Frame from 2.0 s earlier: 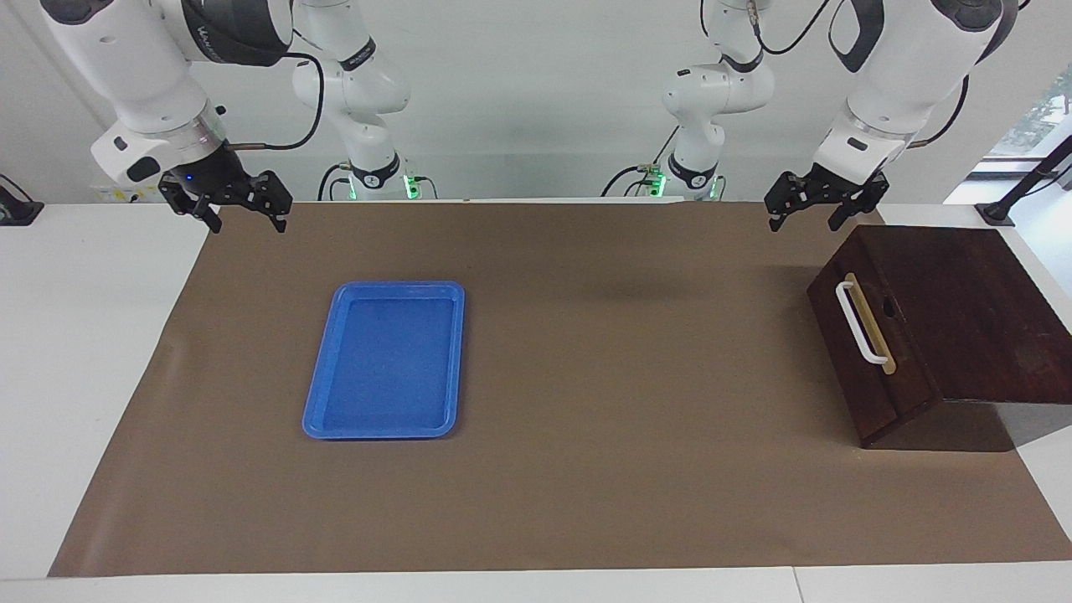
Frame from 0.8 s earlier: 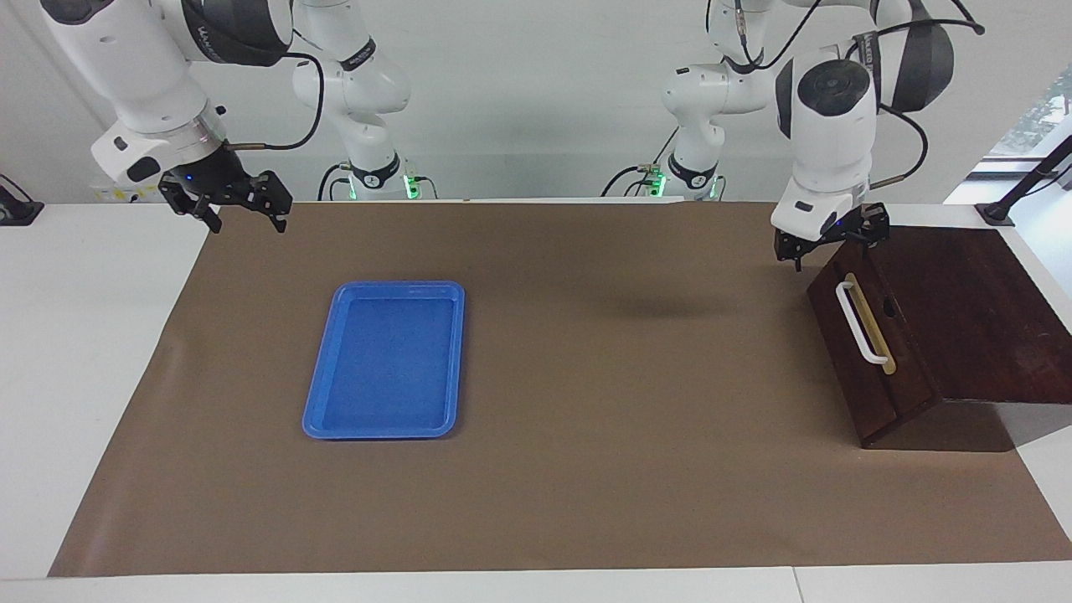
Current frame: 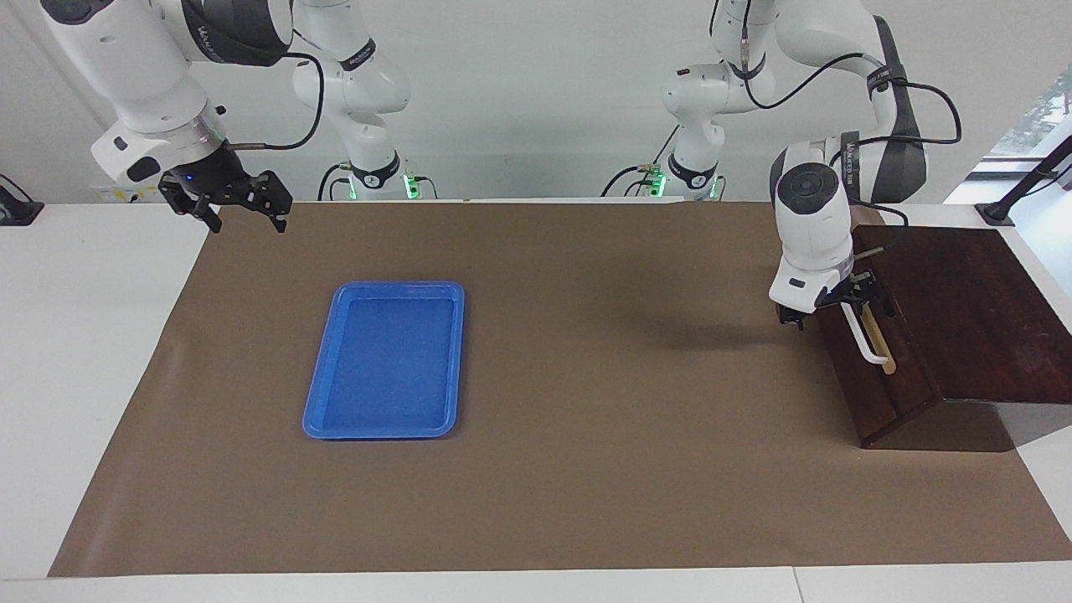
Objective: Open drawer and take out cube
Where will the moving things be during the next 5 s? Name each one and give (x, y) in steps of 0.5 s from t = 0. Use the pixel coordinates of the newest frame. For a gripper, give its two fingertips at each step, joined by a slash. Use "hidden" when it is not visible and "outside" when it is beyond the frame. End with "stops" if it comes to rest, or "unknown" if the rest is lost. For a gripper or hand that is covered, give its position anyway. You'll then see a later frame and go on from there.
yellow cube: hidden hidden hidden hidden (881, 330) (851, 330) (838, 330) stops
wooden drawer with white handle: (921, 328) (921, 328) (921, 328) (914, 328) (892, 328) (865, 330) (852, 330) stops
robot's left gripper: (804, 327)/(857, 312) (808, 336)/(862, 323) (821, 341)/(876, 332) (808, 341)/(863, 335) (776, 341)/(830, 339) (746, 340)/(799, 340) (732, 336)/(784, 337) (742, 300)/(801, 298) (808, 300)/(843, 272) (868, 319)/(864, 278) (859, 328)/(847, 286)

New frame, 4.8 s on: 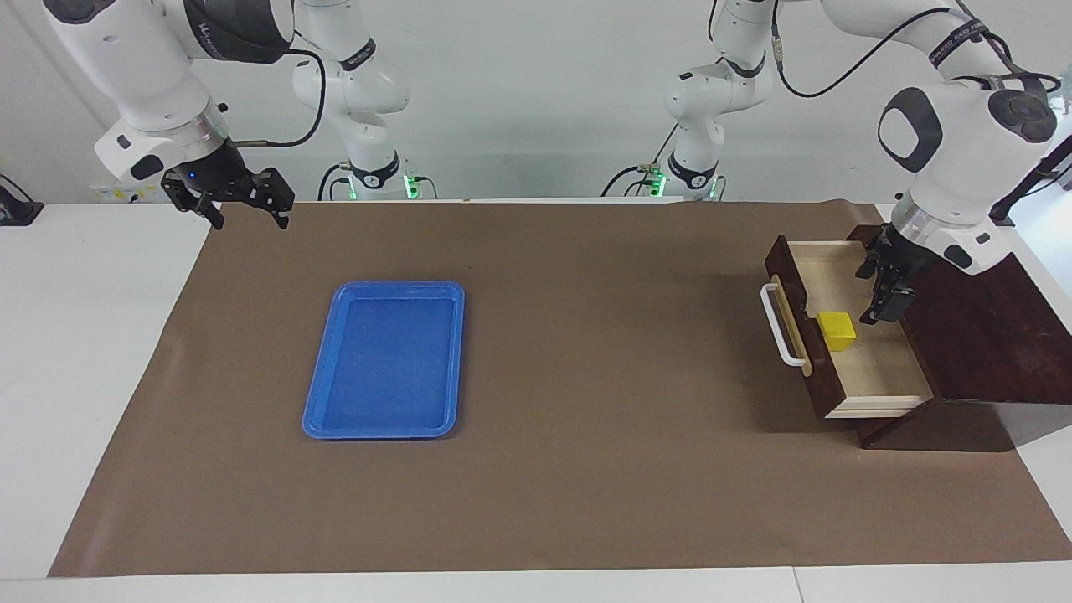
yellow cube: (836, 330) (836, 330) (836, 330) (836, 330) (836, 329) (840, 323) (841, 307) (776, 285) (683, 277) (655, 286) (638, 288)
robot's left gripper: (862, 324)/(853, 282) (860, 333)/(843, 291) (850, 339)/(833, 298) (847, 343)/(830, 302) (849, 343)/(832, 305) (844, 339)/(834, 315) (873, 322)/(861, 296) (789, 294)/(784, 267) (697, 289)/(693, 263) (671, 297)/(662, 272) (655, 298)/(643, 274)
robot's right gripper: (220, 223)/(280, 223) (220, 223)/(280, 223) (220, 223)/(281, 223) (222, 224)/(282, 223) (224, 225)/(284, 225) (236, 227)/(293, 229) (283, 232)/(329, 242) (378, 248)/(410, 272) (465, 271)/(485, 300) (540, 295)/(550, 332) (591, 291)/(602, 330)

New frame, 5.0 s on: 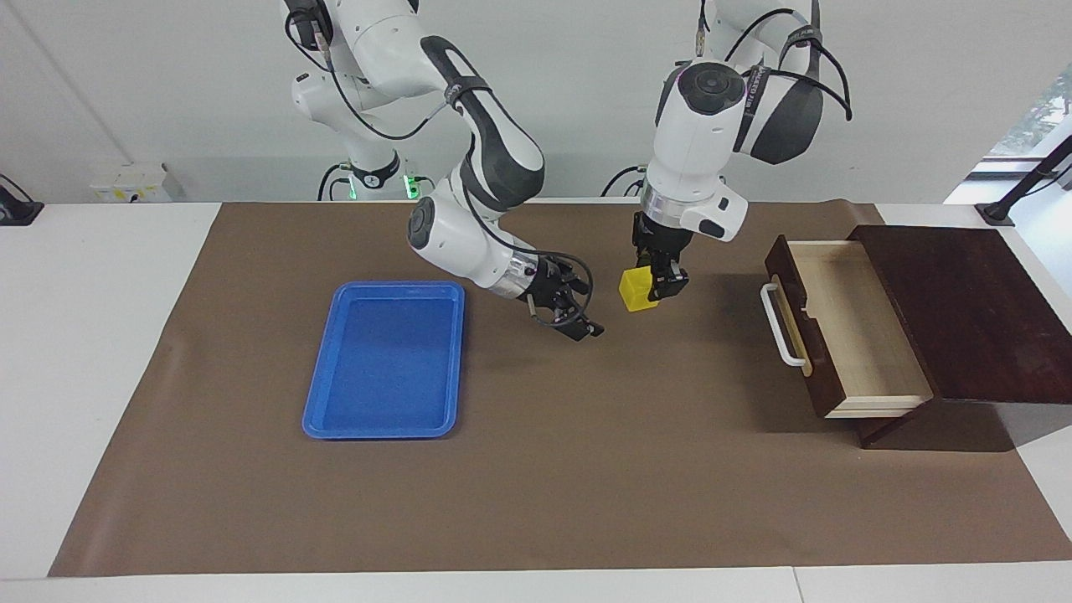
yellow cube: (638, 288) (634, 288) (630, 288) (630, 288) (630, 288) (630, 289) (623, 298) (589, 314) (466, 334) (421, 324) (377, 313)
wooden drawer with white handle: (851, 330) (851, 330) (851, 330) (851, 330) (851, 330) (851, 330) (851, 330) (851, 330) (851, 330) (853, 330) (884, 327)
robot's left gripper: (655, 298)/(643, 274) (650, 298)/(638, 274) (644, 298)/(633, 274) (644, 298)/(633, 274) (645, 299)/(633, 275) (645, 301)/(634, 277) (650, 306)/(631, 265) (671, 310)/(654, 268) (744, 332)/(728, 290) (792, 341)/(778, 301) (837, 339)/(822, 299)
robot's right gripper: (591, 291)/(602, 330) (606, 282)/(618, 321) (616, 288)/(627, 328) (622, 283)/(634, 324) (626, 289)/(635, 320) (627, 293)/(634, 317) (617, 303)/(623, 328) (568, 319)/(571, 346) (467, 337)/(467, 365) (417, 319)/(417, 343) (385, 314)/(384, 337)

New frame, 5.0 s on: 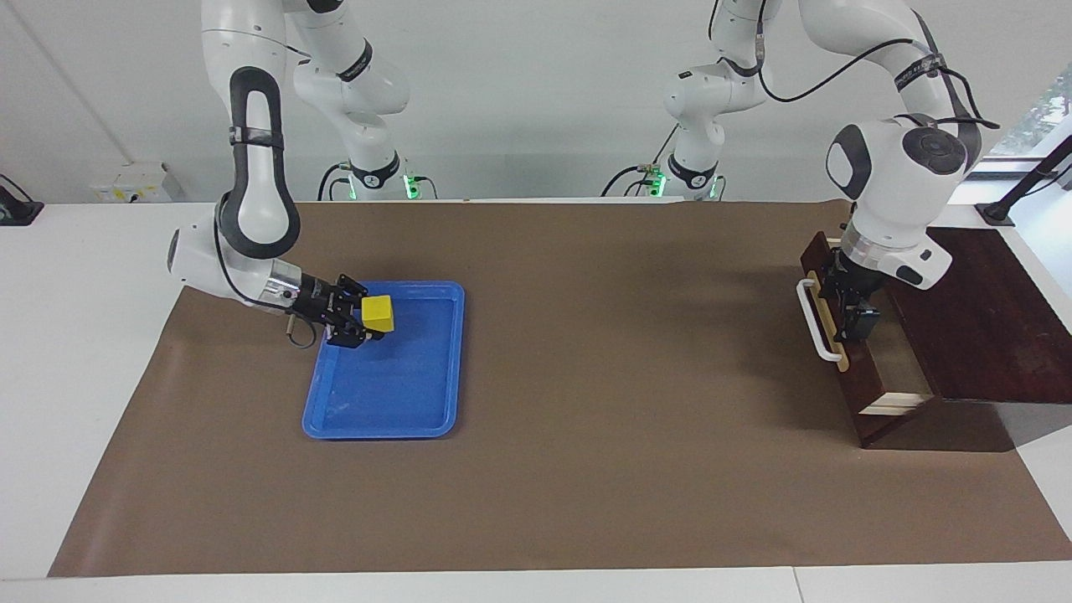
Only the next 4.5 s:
wooden drawer with white handle: (884, 327) (919, 328) stops
robot's left gripper: (837, 339)/(822, 299) (887, 336)/(870, 297) (890, 333)/(876, 294) (833, 283)/(845, 249) (804, 226)/(850, 212) (777, 221)/(827, 212) (771, 241)/(824, 238) stops
robot's right gripper: (385, 314)/(384, 337) (383, 314)/(383, 335) (383, 313)/(382, 334) (380, 307)/(379, 338) (375, 295)/(376, 332) (317, 252)/(333, 285) (230, 246)/(280, 256) (194, 219)/(261, 215) (218, 231)/(281, 225) (219, 237)/(281, 231)

